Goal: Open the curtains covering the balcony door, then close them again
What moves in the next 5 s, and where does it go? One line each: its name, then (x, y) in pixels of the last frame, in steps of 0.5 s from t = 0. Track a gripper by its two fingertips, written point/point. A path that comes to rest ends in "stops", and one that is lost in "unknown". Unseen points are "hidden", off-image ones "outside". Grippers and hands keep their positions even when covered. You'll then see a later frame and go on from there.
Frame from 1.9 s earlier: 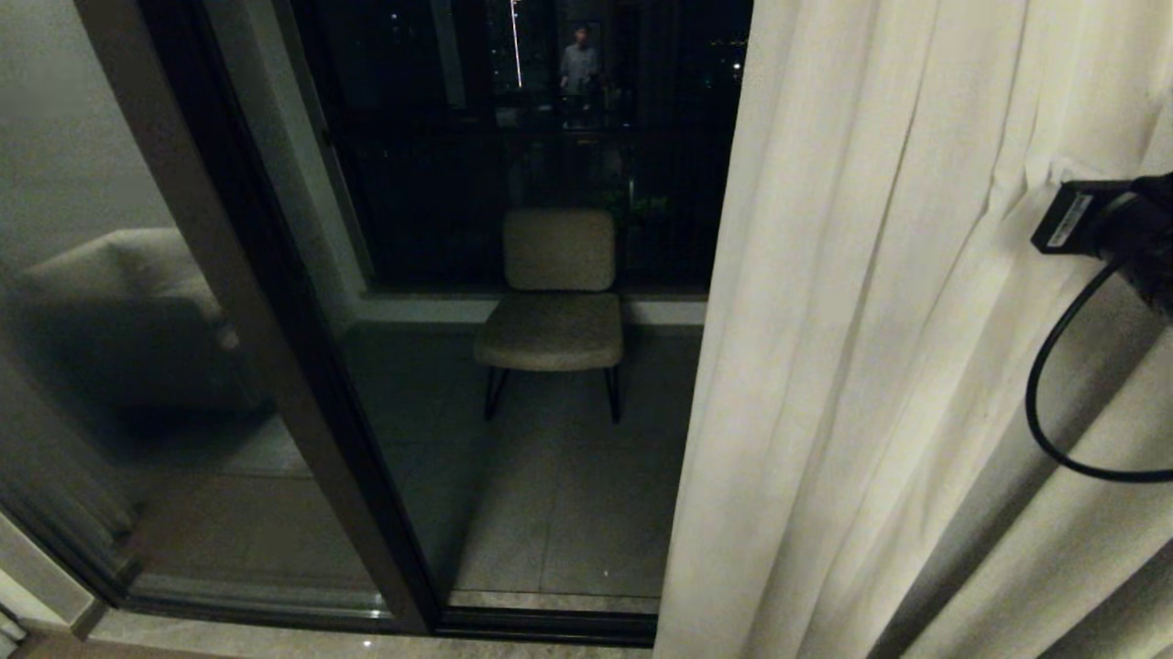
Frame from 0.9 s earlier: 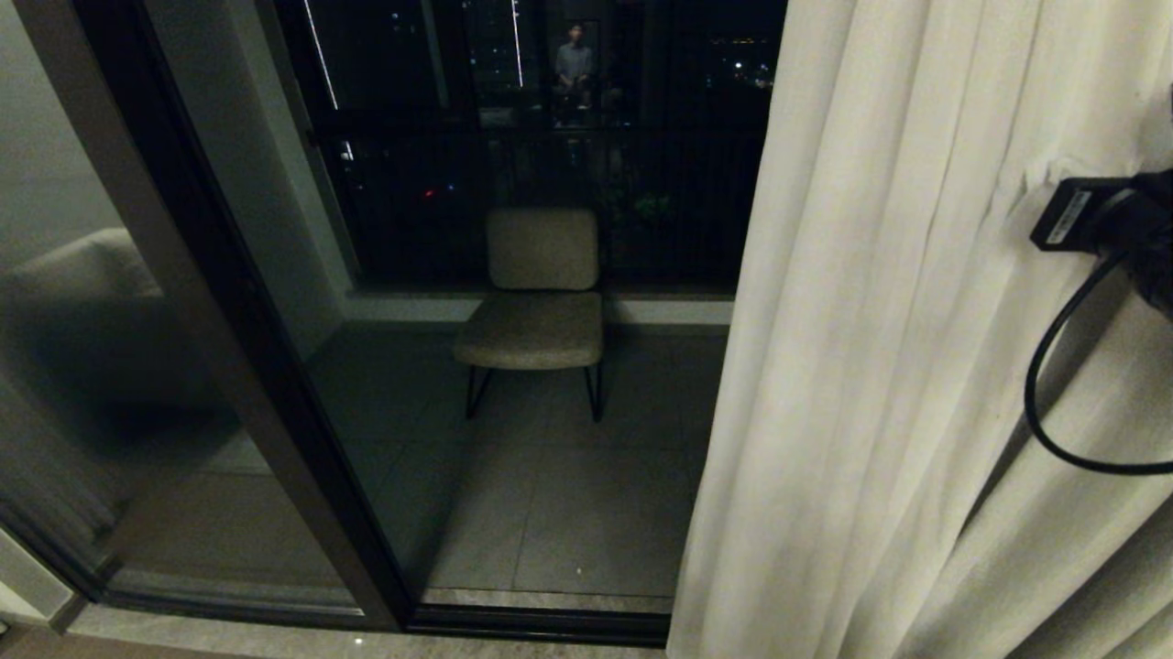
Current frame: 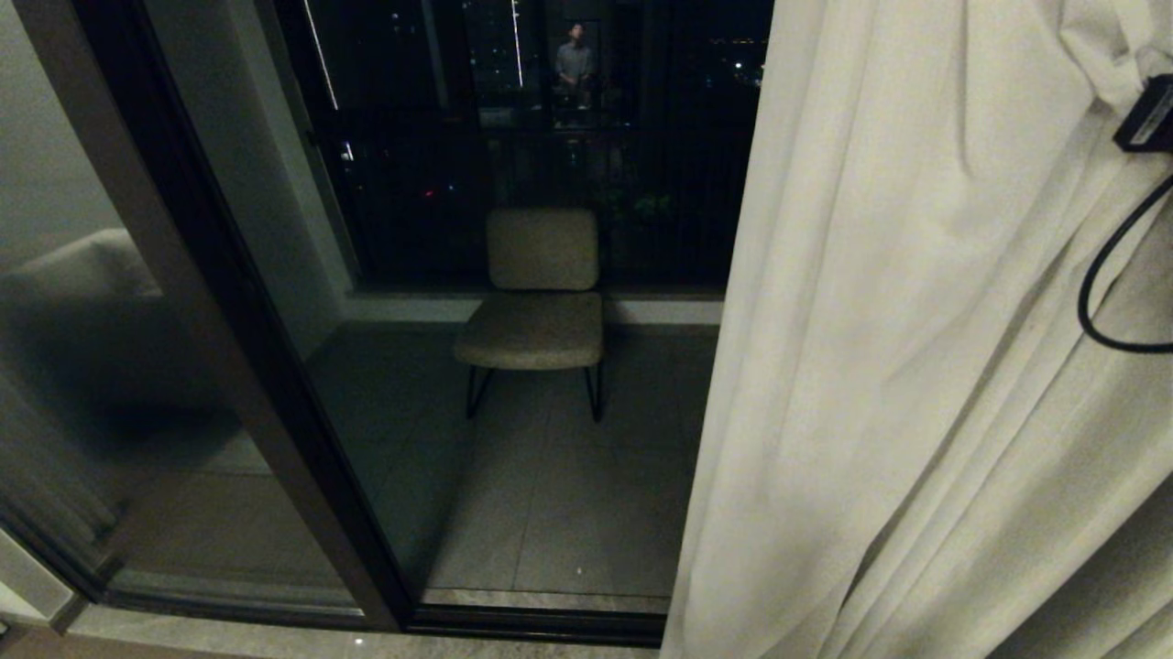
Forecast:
white sheer curtain: (883, 308) (932, 318) (979, 344) (1008, 368) (1034, 382) (1044, 387) (1039, 381) (1021, 372) (990, 337) (967, 323) (968, 317)
robot's right gripper: (1150, 67)/(1153, 67) outside outside outside outside outside outside outside outside outside outside

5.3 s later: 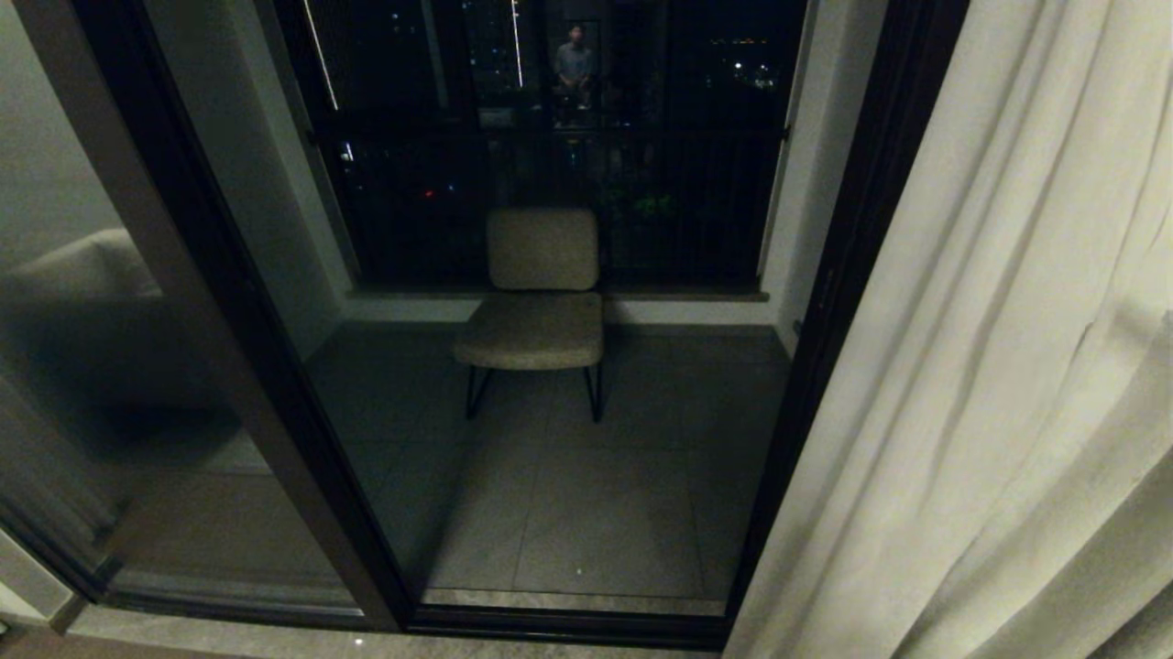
white sheer curtain: (971, 315) (971, 318) (967, 318) (964, 315) (964, 317) (965, 318) (973, 318) (991, 325) (1014, 336) (1024, 341) (1029, 342)
robot's right gripper: outside outside outside (1146, 330)/(1148, 328) (1027, 109)/(1028, 107) (944, 77)/(946, 77) (972, 105)/(974, 105) (1033, 124)/(1035, 124) (1099, 127)/(1101, 127) (1155, 140)/(1158, 140) (1168, 153)/(1171, 153)

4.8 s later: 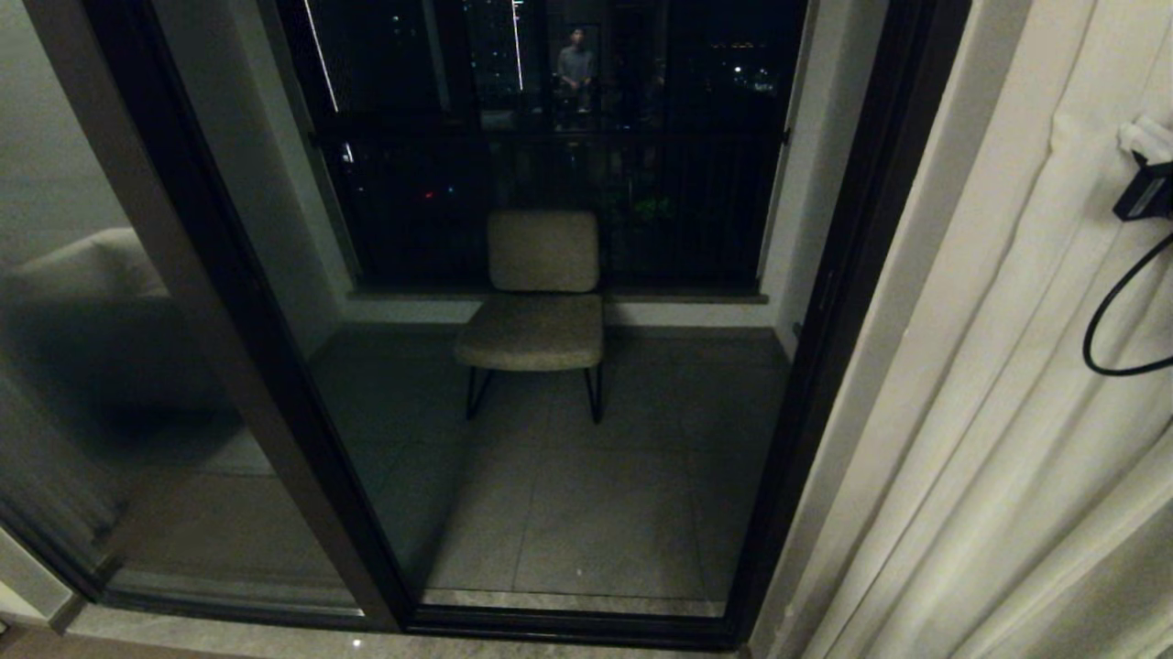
white sheer curtain: (1026, 341) (1032, 345) (1026, 351) (1026, 361) (1020, 356) (1011, 348) (1004, 340) stops
robot's right gripper: (1167, 150)/(1169, 150) outside outside outside (1158, 396)/(1160, 395) (1131, 552)/(1134, 551) outside outside stops

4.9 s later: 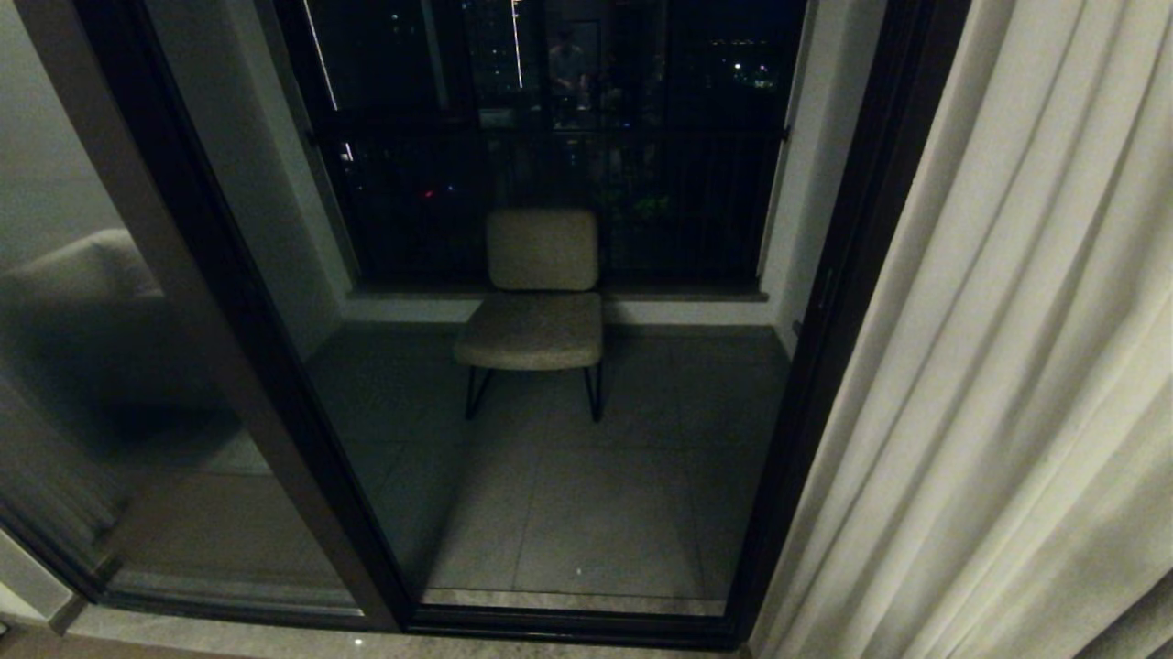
robot's right gripper: outside outside outside outside (1158, 196)/outside (1100, 173)/outside (1045, 163)/(1112, 154) (1016, 159)/(1018, 159) (1009, 129)/(1011, 129) (988, 99)/(990, 100) (992, 111)/(995, 111)

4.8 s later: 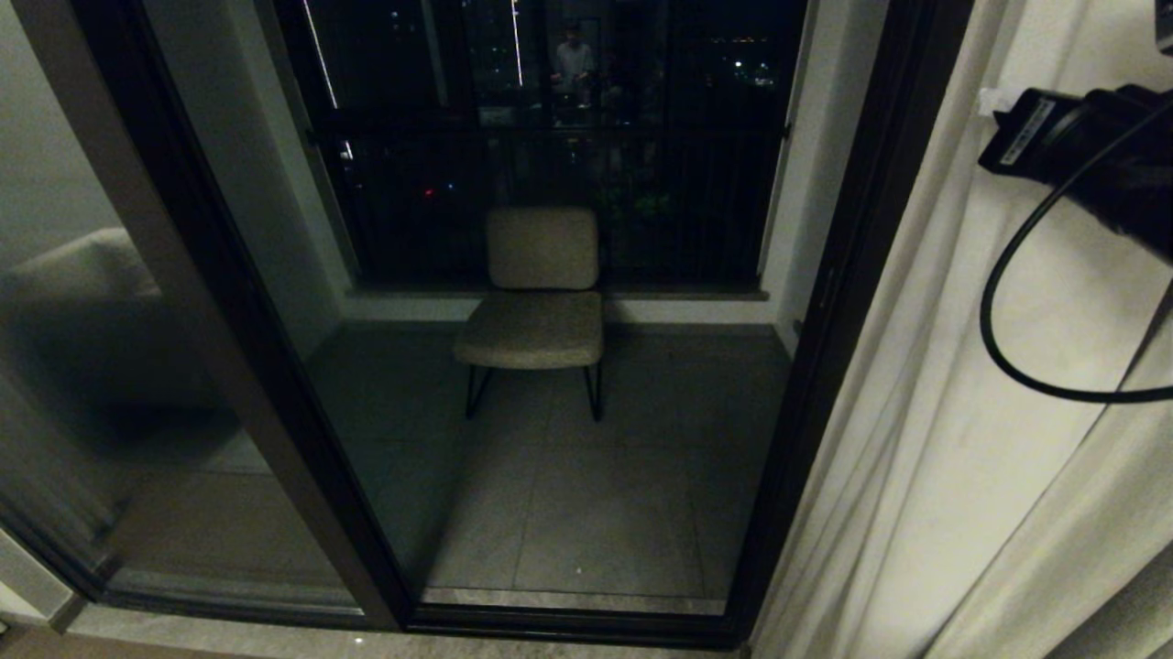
white sheer curtain: (981, 329) (984, 333) (988, 336) (994, 339) (995, 338) (993, 337) (991, 334) (981, 328) (959, 322) stops
robot's right gripper: (986, 106)/(988, 106) (1002, 110)/(1005, 111) (1021, 107)/(1023, 107) (1038, 125)/(1088, 130) (1068, 196)/(1165, 200) (1148, 265)/outside (1131, 153)/outside (1013, 101)/(1142, 101) (967, 85)/(1089, 83) (967, 95)/(1037, 94) (1007, 86)/(1010, 86)

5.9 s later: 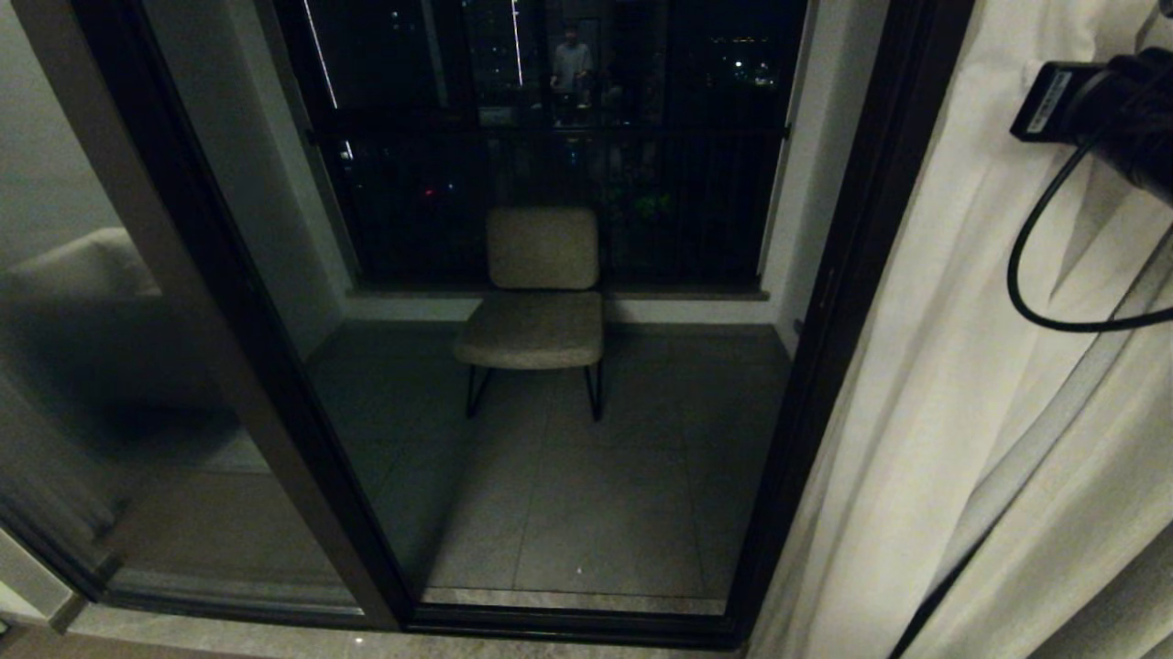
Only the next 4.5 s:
white sheer curtain: (957, 322) (961, 322) (965, 322) (969, 323) (977, 326) (989, 329) (981, 342) (971, 356) (967, 367) (975, 370)
robot's right gripper: (1039, 74)/(1043, 74) (1054, 71)/(1058, 71) (1057, 69)/(1061, 69) (1058, 68)/(1062, 68) (1059, 67)/(1063, 68) (1060, 65)/(1064, 65) (1050, 61)/(1054, 61) (1032, 68)/(1036, 68) (1022, 72)/(1025, 72) (1013, 78)/(1017, 78)

